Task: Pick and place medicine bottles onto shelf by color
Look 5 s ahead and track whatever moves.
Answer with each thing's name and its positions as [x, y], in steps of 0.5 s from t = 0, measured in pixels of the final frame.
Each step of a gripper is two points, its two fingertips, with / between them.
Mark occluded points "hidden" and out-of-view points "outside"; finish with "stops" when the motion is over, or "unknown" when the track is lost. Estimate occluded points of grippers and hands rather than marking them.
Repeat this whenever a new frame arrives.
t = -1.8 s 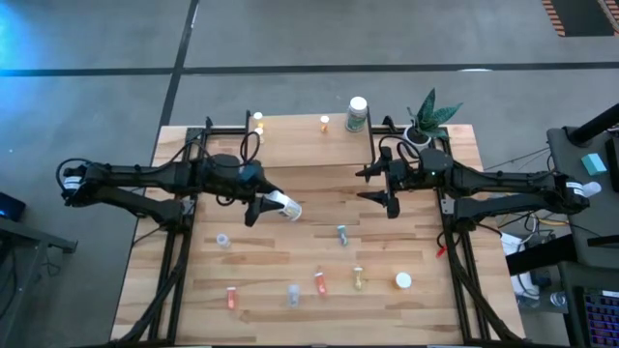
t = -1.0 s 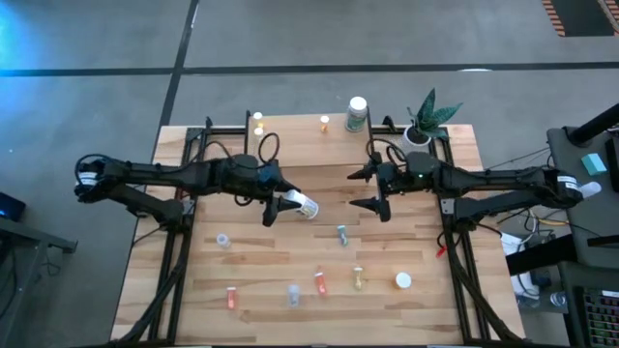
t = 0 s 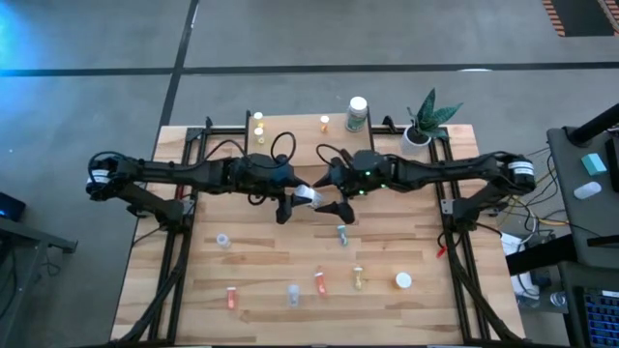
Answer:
large white pill bottle: [310, 198] [310, 199] [310, 200] [323, 189] [344, 169] [358, 142] [355, 133] stops
robot's left gripper: [310, 187]/[311, 198] [310, 191]/[311, 203] [310, 191]/[311, 204] [304, 181]/[306, 199] [289, 168]/[291, 186] [290, 167]/[292, 185] [290, 167]/[292, 185] [290, 168]/[292, 185] [290, 168]/[292, 185] [290, 170]/[292, 187] [285, 177]/[288, 193]
robot's right gripper: [314, 209]/[312, 187] [302, 214]/[300, 194] [303, 212]/[301, 199] [306, 212]/[304, 199] [337, 166]/[343, 152] [345, 136]/[355, 128] [341, 133]/[351, 126] [340, 133]/[353, 125] [343, 132]/[356, 123] [358, 133]/[372, 122] [365, 148]/[375, 134]

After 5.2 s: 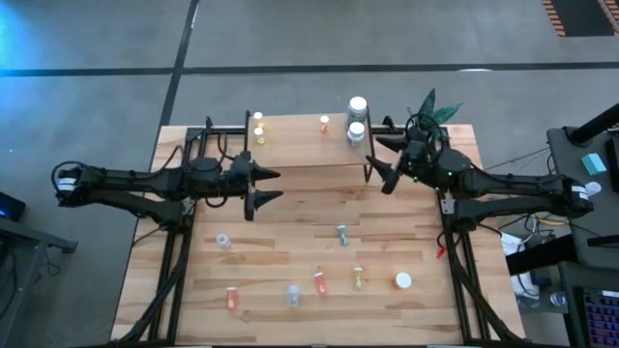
robot's left gripper: [280, 175]/[282, 191] [279, 187]/[280, 202] [274, 194]/[275, 209] [262, 199]/[263, 214] [238, 204]/[242, 218] [212, 212]/[218, 225] [209, 218]/[215, 231] [213, 221]/[219, 234] [214, 221]/[220, 234] [216, 229]/[221, 243] [220, 228]/[225, 243]
robot's right gripper: [366, 155]/[375, 139] [365, 168]/[372, 150] [368, 172]/[374, 153] [365, 182]/[369, 162] [368, 183]/[371, 164] [369, 185]/[372, 166] stops

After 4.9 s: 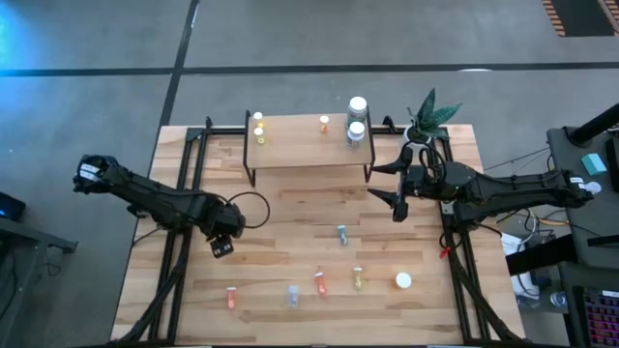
small white bottle: hidden hidden hidden hidden hidden [278, 207] [308, 185] [323, 171] [322, 178] [322, 184] [321, 189]
robot's left gripper: [220, 227]/[225, 242] [219, 230]/[224, 244] [220, 233]/[223, 243] [221, 235]/[223, 242] [242, 228]/[244, 236] [278, 201]/[278, 209] [311, 174]/[310, 183] [320, 165]/[319, 174] [321, 179]/[319, 188] [321, 183]/[320, 192] [319, 184]/[318, 193]
robot's right gripper: [367, 189]/[369, 170] [367, 189]/[369, 170] [367, 189]/[369, 170] [367, 189]/[369, 170] [367, 189]/[369, 170] [367, 190]/[369, 171] [369, 188]/[371, 169] [367, 188]/[369, 169] [343, 190]/[346, 172] [321, 197]/[322, 181] [320, 195]/[321, 183]

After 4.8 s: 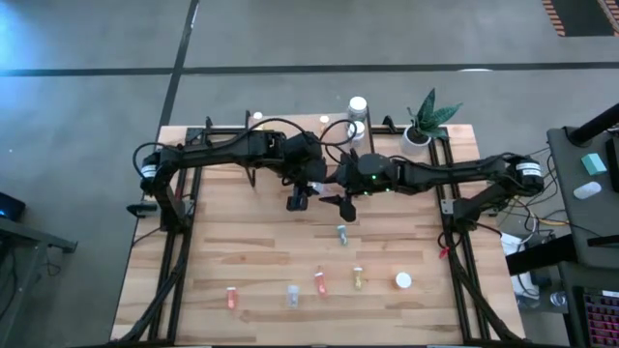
small white bottle: [321, 189] [322, 189] [322, 189] [321, 188] [337, 159] [342, 158] [347, 155] [348, 149] [349, 145] [348, 147] [348, 153]
robot's left gripper: [319, 184]/[318, 193] [319, 184]/[318, 193] [320, 184]/[318, 193] [317, 171]/[315, 189] [306, 157]/[305, 176] [292, 156]/[294, 175] [286, 158]/[288, 177] [289, 162]/[290, 181] stops
robot's right gripper: [319, 198]/[320, 183] [322, 194]/[322, 185] [322, 194]/[322, 185] [322, 192]/[323, 183] [336, 166]/[338, 157] [351, 160]/[355, 153] [343, 162]/[347, 155] [344, 156]/[349, 150] [345, 152]/[350, 145] [342, 158]/[346, 151] [346, 159]/[350, 151]

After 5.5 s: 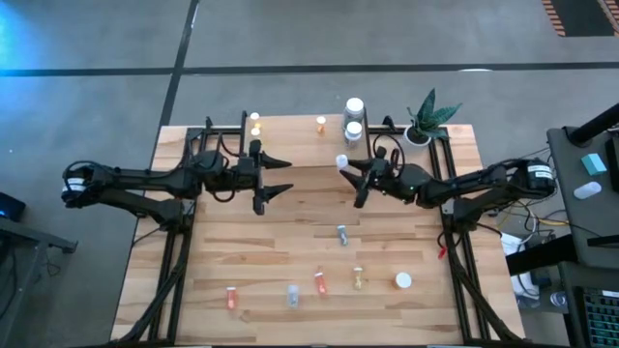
robot's left gripper: [291, 164]/[293, 183] [294, 166]/[295, 185] [293, 171]/[294, 189] [292, 171]/[294, 189] [291, 173]/[292, 190] [275, 193]/[276, 209] [280, 225]/[281, 239] [282, 258]/[281, 272] [235, 274]/[243, 285] [227, 292]/[239, 298] [225, 295]/[235, 300]
robot's right gripper: [339, 169]/[343, 161] [335, 162]/[342, 156] [337, 154]/[345, 149] [337, 156]/[348, 148] [347, 162]/[362, 149] [365, 173]/[377, 157] [363, 177]/[373, 161] [361, 181]/[371, 165] stops

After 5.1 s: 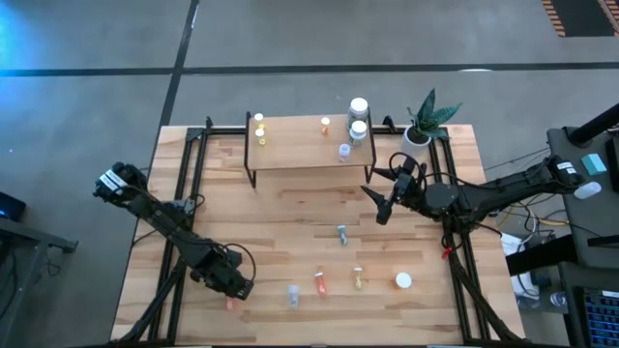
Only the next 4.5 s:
red vial with white cap: [230, 299] [236, 297] [261, 223] [255, 154] [262, 150] stops
robot's left gripper: [226, 296]/[234, 300] [237, 288]/[242, 291] [263, 218]/[267, 222] [254, 145]/[259, 150] [262, 142]/[267, 146] [260, 141]/[266, 146] [255, 139]/[266, 148] [255, 156]/[263, 166] [266, 180]/[269, 194] [261, 176]/[264, 192]

